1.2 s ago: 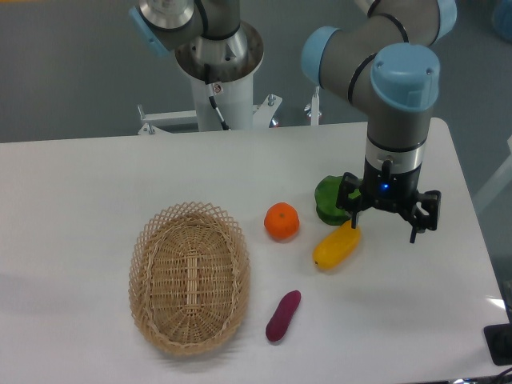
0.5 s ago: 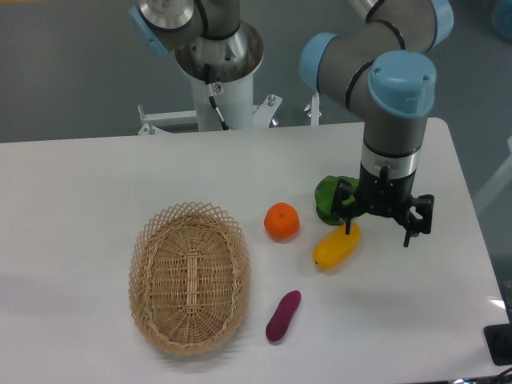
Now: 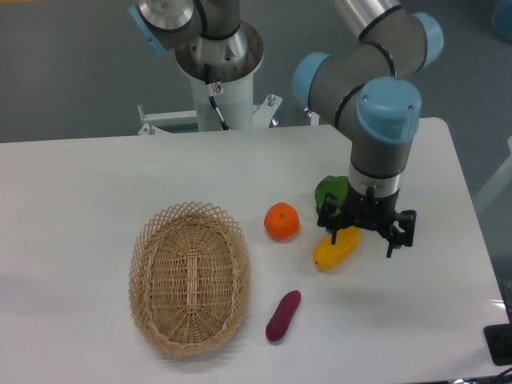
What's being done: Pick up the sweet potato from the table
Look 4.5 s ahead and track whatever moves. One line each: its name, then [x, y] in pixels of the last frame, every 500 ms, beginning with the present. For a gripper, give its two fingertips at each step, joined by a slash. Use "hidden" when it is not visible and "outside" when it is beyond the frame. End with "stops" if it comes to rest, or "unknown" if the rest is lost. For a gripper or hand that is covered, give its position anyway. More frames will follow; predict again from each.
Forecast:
purple sweet potato: [283, 316] [283, 316] [283, 316] [283, 316] [283, 316] [285, 316] [290, 318] [350, 297] [390, 267] [407, 249]
gripper: [387, 250]/[336, 239] [357, 290]/[313, 271] [329, 304]/[289, 282] [314, 315]/[275, 292] [304, 317]/[267, 296] [294, 314]/[277, 304] [297, 315]/[285, 308] [357, 293]/[347, 289] [401, 260]/[390, 256] [417, 241]/[410, 239]

